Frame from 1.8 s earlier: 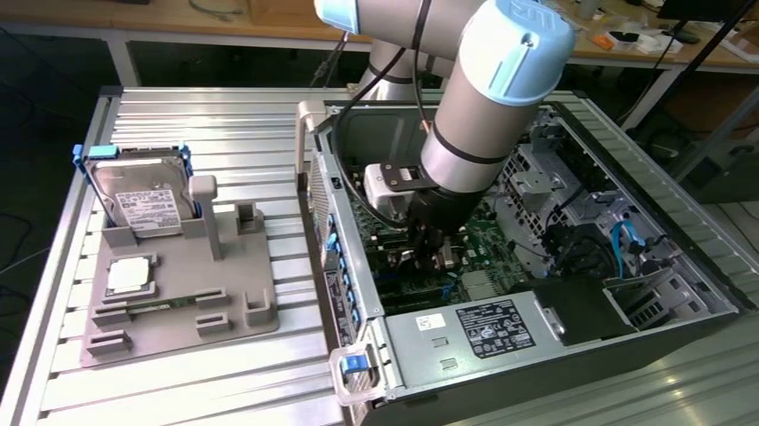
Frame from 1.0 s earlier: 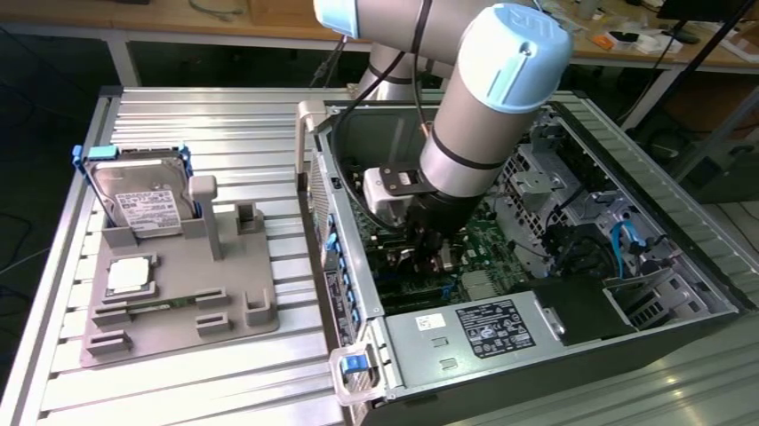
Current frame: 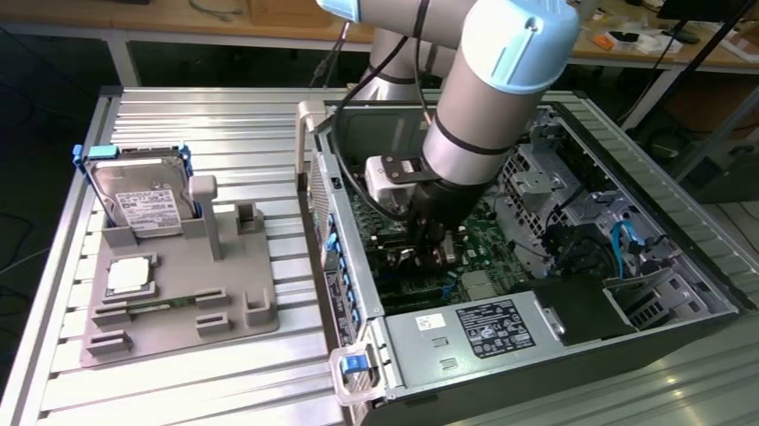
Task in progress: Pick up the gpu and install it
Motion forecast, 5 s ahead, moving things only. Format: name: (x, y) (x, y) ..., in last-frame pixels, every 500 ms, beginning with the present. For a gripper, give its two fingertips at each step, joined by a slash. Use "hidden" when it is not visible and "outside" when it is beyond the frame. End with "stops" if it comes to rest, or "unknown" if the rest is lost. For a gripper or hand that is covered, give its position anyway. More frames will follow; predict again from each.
gripper: (410, 247)/(415, 263) (414, 241)/(420, 257) (418, 235)/(424, 251) (420, 240)/(422, 246) (421, 243)/(421, 243) (421, 243)/(421, 243) (421, 243)/(421, 243) (417, 243)/(417, 243) (407, 244)/(408, 245) (399, 245)/(399, 246) (393, 247)/(393, 248)

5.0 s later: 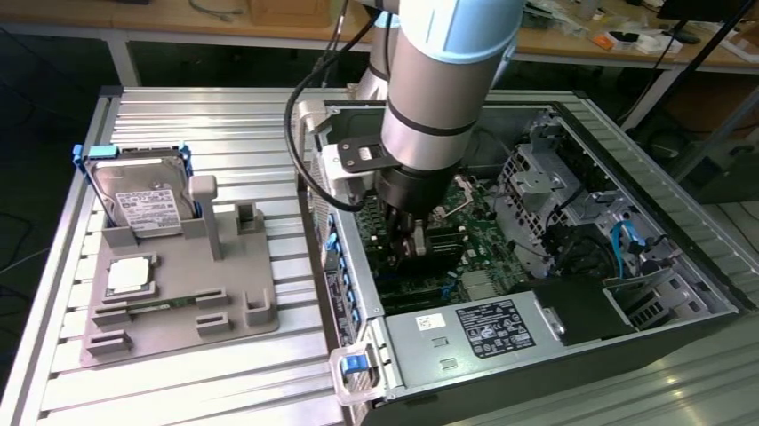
gripper: (393, 247)/(393, 248) (392, 249)/(392, 250) (383, 247)/(383, 247) (378, 251)/(378, 252) (378, 253)/(378, 253) (378, 253)/(378, 253) (378, 253)/(378, 253) (378, 253)/(378, 253) (380, 245)/(380, 246) stops

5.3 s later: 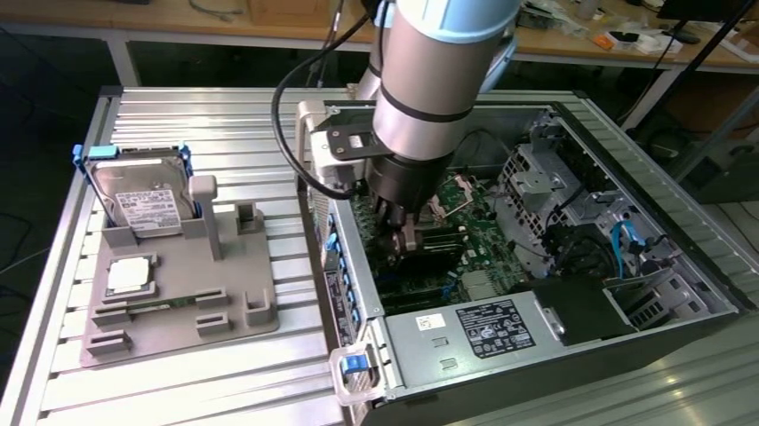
gripper: (382, 245)/(382, 245) (387, 243)/(388, 244) (389, 235)/(389, 236) (383, 233)/(383, 234) (375, 232)/(375, 232) (369, 224)/(369, 225) (362, 220)/(362, 221) (356, 221)/(356, 221) (355, 222)/(355, 222) (359, 221)/(359, 222) (362, 221)/(362, 222)

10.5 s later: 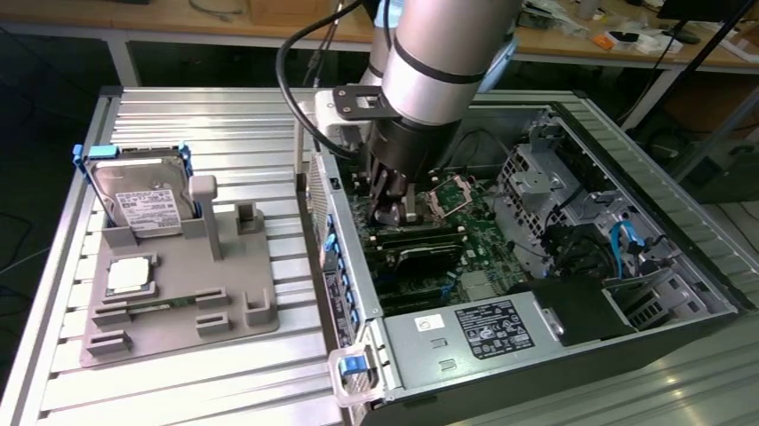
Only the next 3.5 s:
gripper: (376, 219)/(376, 220) (377, 221)/(377, 222) (369, 221)/(369, 221) (362, 221)/(362, 222) (362, 228)/(362, 229) stops

